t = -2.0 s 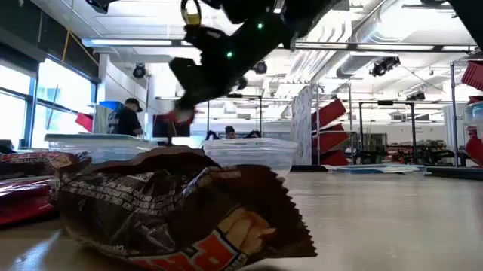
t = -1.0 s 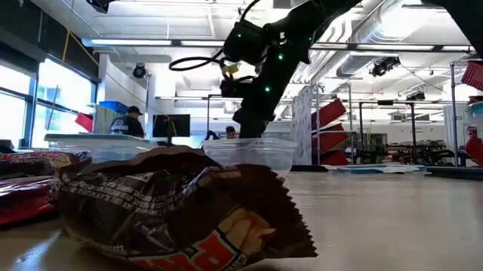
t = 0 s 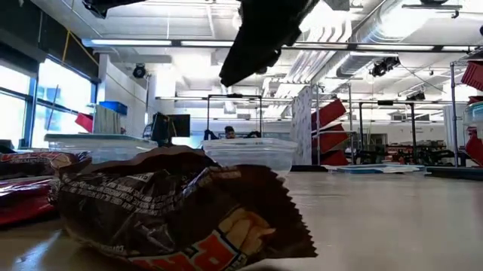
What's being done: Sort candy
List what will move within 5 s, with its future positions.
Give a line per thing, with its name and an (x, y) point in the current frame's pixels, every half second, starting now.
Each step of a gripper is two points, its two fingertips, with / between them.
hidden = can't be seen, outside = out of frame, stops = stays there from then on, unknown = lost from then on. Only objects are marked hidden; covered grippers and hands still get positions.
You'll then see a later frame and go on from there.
red candy packet: hidden hidden (275, 196) (275, 196) (275, 196) (275, 196) (275, 196) (340, 207) (366, 212) stops
red candy packet: (30, 202) (30, 202) (30, 202) (30, 202) (42, 201) (91, 196) (91, 196) (279, 197) (355, 198) stops
left gripper: outside outside (89, 45)/(83, 45) (95, 51)/(88, 50) (87, 45)/(82, 45) (76, 41)/(72, 42) (81, 41)/(75, 42) (84, 40)/(79, 42) (88, 39)/(83, 41) (90, 38)/(85, 41) (86, 46)/(81, 49)
right gripper: (222, 84)/(220, 76) (258, 146)/(253, 138) (269, 174)/(264, 167) (171, 108)/(178, 103) (87, 187)/(99, 181) (257, 149)/(261, 148) (139, 184)/(149, 182) (253, 164)/(259, 162) (315, 152)/(320, 150) (318, 162)/(323, 159) (336, 167)/(342, 164)

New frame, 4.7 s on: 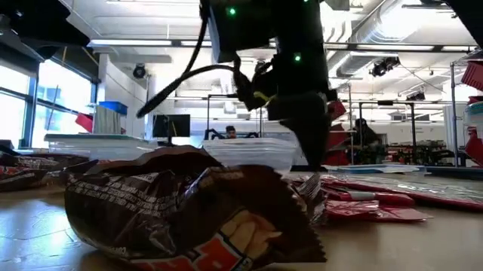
red candy packet: (370, 181) (370, 181) (370, 181) (370, 181) (370, 181) (370, 181) (370, 181) (372, 174) (321, 138) (260, 117) (254, 136)
left gripper: (90, 38)/(85, 41) (84, 52)/(78, 55) (110, 85)/(108, 86) (158, 132)/(162, 130) (181, 164)/(190, 162) (168, 173)/(180, 172) (163, 173)/(177, 172) stops
right gripper: (313, 170)/(318, 168) (351, 165)/(358, 162) (362, 167)/(365, 163) (355, 174)/(351, 168) (351, 178)/(342, 172) (351, 179)/(342, 173) (352, 181)/(343, 176) (357, 179)/(352, 175) (306, 138)/(309, 135) (251, 115)/(256, 114) (246, 126)/(253, 127)

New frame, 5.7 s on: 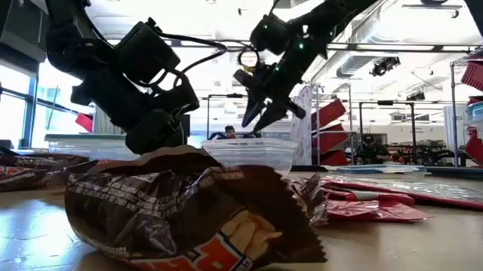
red candy packet: (112, 169) (112, 169) (112, 169) (112, 169) (112, 169) (112, 168) (129, 162) (145, 156) (205, 96) (220, 102) (240, 131)
left gripper: (162, 173)/(176, 172) (160, 173)/(174, 172) (157, 136)/(165, 133) (129, 142)/(143, 139) (94, 159)/(117, 157) (70, 174)/(98, 173) (106, 166)/(124, 164) (143, 158)/(149, 156) (214, 102)/(220, 98) (219, 104)/(224, 99) (235, 126)/(245, 122)
right gripper: (243, 127)/(254, 131) (266, 92)/(275, 97) (312, 141)/(308, 137) (311, 149)/(304, 141) (300, 145)/(290, 137) (291, 142)/(279, 134) (291, 141)/(280, 132) (292, 141)/(281, 131) (292, 141)/(281, 131) (291, 139)/(279, 129) (288, 135)/(277, 125)

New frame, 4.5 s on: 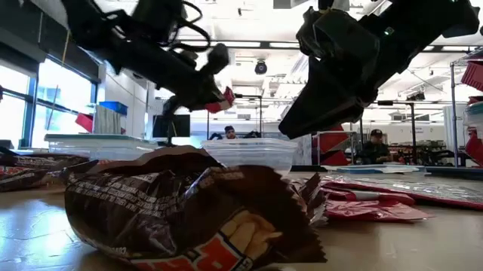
red candy packet: (220, 102) (240, 131) (250, 154) (252, 161) stops
red candy packet: (356, 182) (356, 182) (356, 182) (356, 182) (356, 182) (356, 182) (356, 182) (354, 179) (343, 165) (311, 127) (271, 106)
left gripper: (219, 104)/(224, 99) (235, 126)/(245, 122) (244, 123)/(255, 117) (221, 100)/(231, 93) (204, 95)/(212, 89) (203, 104)/(209, 100) (202, 109)/(207, 104) (200, 110)/(205, 106) (191, 117)/(197, 113) (184, 123)/(190, 119) (183, 125)/(189, 121)
right gripper: (291, 139)/(279, 129) (288, 135)/(277, 125) (288, 134)/(275, 123) (290, 136)/(278, 124) (307, 148)/(297, 137) (331, 166)/(324, 158) (340, 177)/(334, 171) (338, 180)/(330, 175) (324, 167)/(319, 164) (288, 125)/(289, 123) (255, 100)/(259, 100)

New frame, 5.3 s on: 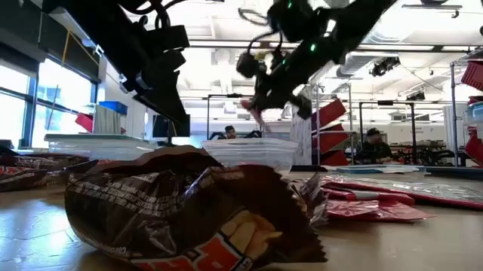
red candy packet: (257, 115) (253, 143) (255, 160) stops
red candy packet: (321, 181) (321, 181) (321, 181) (321, 181) (321, 181) (321, 181) (321, 181) (321, 181) (322, 179) (312, 161) (262, 123)
right gripper: (250, 110)/(254, 110) (244, 139)/(251, 139) (236, 126)/(246, 137) (285, 65)/(291, 77) (336, 80)/(334, 76) (341, 144)/(336, 139) (326, 179)/(321, 175) (325, 178)/(319, 175) (322, 180)/(316, 178) (302, 167)/(299, 165) (247, 121)/(252, 119)

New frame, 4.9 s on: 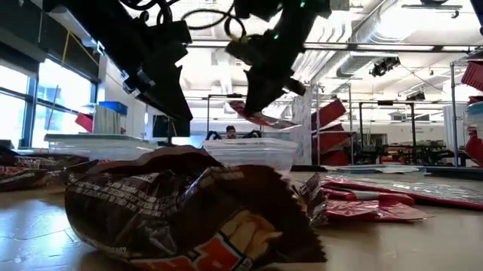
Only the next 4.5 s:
red candy packet: (262, 117) (261, 144) (260, 157) stops
red candy packet: (408, 193) (408, 193) (408, 193) (408, 193) (408, 193) (408, 193) (408, 193) (402, 193) (356, 153) (255, 120)
red candy packet: (355, 198) (355, 198) (355, 198) (355, 198) (355, 198) (355, 198) (350, 198) (337, 196) stops
left gripper: (187, 122)/(192, 117) (187, 122)/(192, 117) (187, 122)/(192, 117) (190, 120)/(196, 115) (198, 114)/(205, 110) (224, 111)/(230, 102) (204, 146)/(216, 140) (192, 167)/(207, 163) (186, 167)/(197, 162) (181, 165)/(192, 160)
right gripper: (247, 116)/(251, 114) (250, 143)/(255, 143) (247, 156)/(257, 156) (276, 151)/(283, 153) (357, 134)/(347, 142) (401, 133)/(379, 143) (374, 173)/(362, 174) (348, 194)/(343, 190) (320, 151)/(316, 148) (242, 115)/(246, 114)

